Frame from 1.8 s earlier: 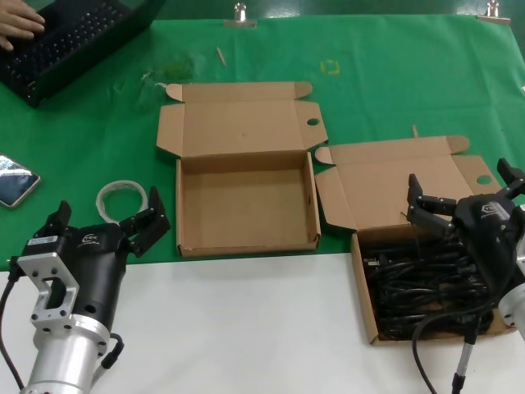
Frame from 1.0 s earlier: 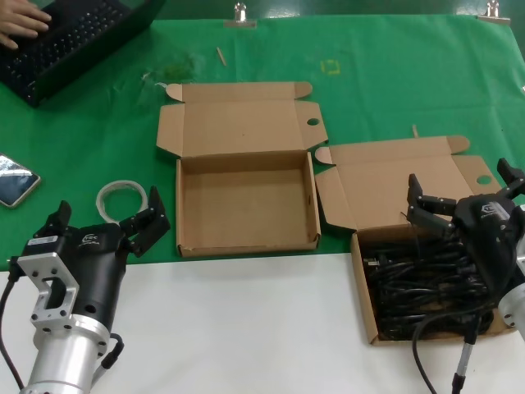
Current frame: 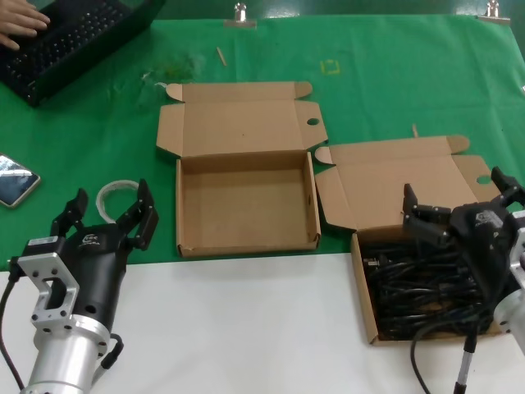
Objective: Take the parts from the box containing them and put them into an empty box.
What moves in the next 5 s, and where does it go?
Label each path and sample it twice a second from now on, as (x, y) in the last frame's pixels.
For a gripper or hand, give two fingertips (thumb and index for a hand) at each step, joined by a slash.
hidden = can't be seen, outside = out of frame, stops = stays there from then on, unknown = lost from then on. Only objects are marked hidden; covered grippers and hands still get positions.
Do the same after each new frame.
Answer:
hand on the left: (18, 48)/(36, 34) (19, 49)/(35, 32) (20, 49)/(35, 31) (15, 37)/(31, 33) (8, 22)/(26, 37) (8, 23)/(28, 40) (8, 23)/(28, 40) (8, 23)/(28, 40) outside outside (7, 23)/(26, 41)
robot's left gripper: (82, 192)/(139, 183) (96, 186)/(127, 181) (106, 183)/(117, 181) stops
robot's right gripper: (409, 188)/(493, 172) (410, 191)/(493, 174) (410, 193)/(491, 167) (404, 193)/(474, 139) (417, 262)/(447, 179) (494, 330)/(476, 240) outside/(506, 272) (514, 331)/(487, 252) (503, 316)/(480, 240) (492, 311)/(470, 238) (485, 306)/(466, 243)

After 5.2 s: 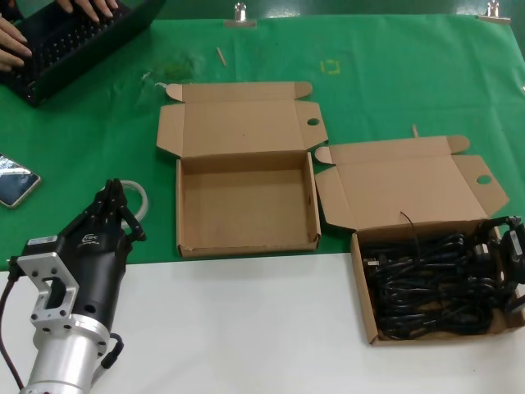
bundled black power cable: (437, 291) (436, 289) (435, 286) (436, 285) (430, 270) (389, 236) (315, 209) (266, 199) (248, 201) (253, 206) (254, 205)
hand on the left: (7, 23)/(26, 41) (5, 25)/(22, 43) (3, 28)/(17, 45) (2, 30)/(14, 45) (2, 30)/(14, 45) (2, 30)/(14, 46) (2, 30)/(15, 46) (5, 31)/(25, 48) (22, 26)/(43, 43) (48, 17)/(64, 34) (47, 18)/(62, 35)
robot's right gripper: (481, 301)/(464, 248) (474, 286)/(465, 255) (472, 277)/(469, 266) (472, 277)/(470, 269) (475, 267)/(472, 260) (432, 224)/(430, 217) (356, 201)/(354, 193) (294, 188)/(293, 180) (282, 193)/(280, 186) (287, 198)/(285, 191) (286, 193)/(284, 183)

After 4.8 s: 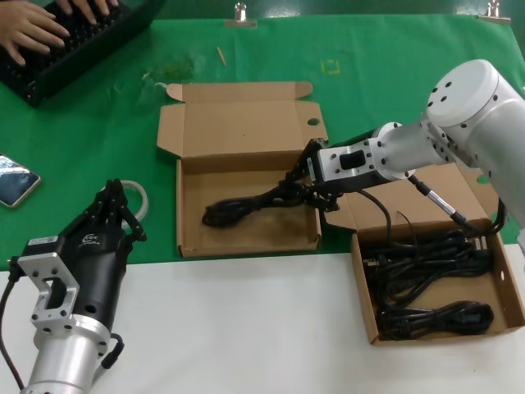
smartphone: (13, 180) (13, 180) (13, 180) (13, 180) (13, 180) (13, 180) (13, 180) (12, 173) (12, 159) (12, 138) (12, 138)
hand on the left: (53, 16)/(68, 34) (37, 21)/(52, 37) (30, 27)/(43, 41) (28, 29)/(39, 42) (28, 29)/(39, 42) (27, 29)/(37, 42) (7, 30)/(15, 43) outside outside outside outside
hand on the right: (70, 13)/(94, 23) (59, 7)/(80, 21) (63, 7)/(87, 20) (64, 9)/(90, 20) (65, 9)/(92, 19) (63, 6)/(92, 14) outside outside outside outside outside
robot's left gripper: (109, 183)/(115, 182) (109, 183)/(115, 182) (109, 183)/(115, 182) (109, 183)/(115, 182) (108, 183)/(116, 181) (103, 184)/(121, 181) (87, 190)/(135, 182) (72, 197)/(147, 186) (67, 201)/(151, 188) stops
robot's right gripper: (287, 193)/(285, 185) (285, 194)/(281, 175) (303, 208)/(294, 160) (310, 204)/(305, 135) (313, 206)/(310, 126) (295, 199)/(310, 119) (292, 187)/(329, 114) (310, 176)/(369, 117) (351, 171)/(426, 133) (405, 175)/(489, 160) (410, 176)/(495, 162)

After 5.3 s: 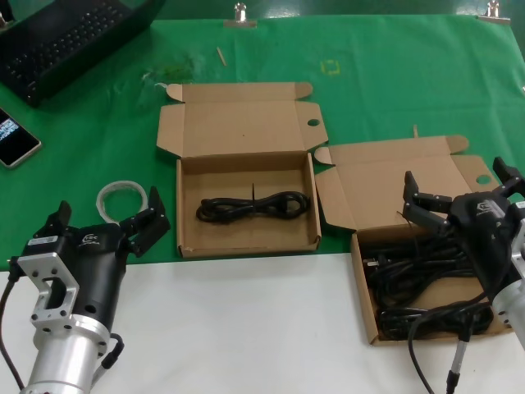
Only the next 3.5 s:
hand on the left: outside outside outside outside outside (20, 29)/(31, 45) (40, 32)/(52, 51) (39, 34)/(49, 57)

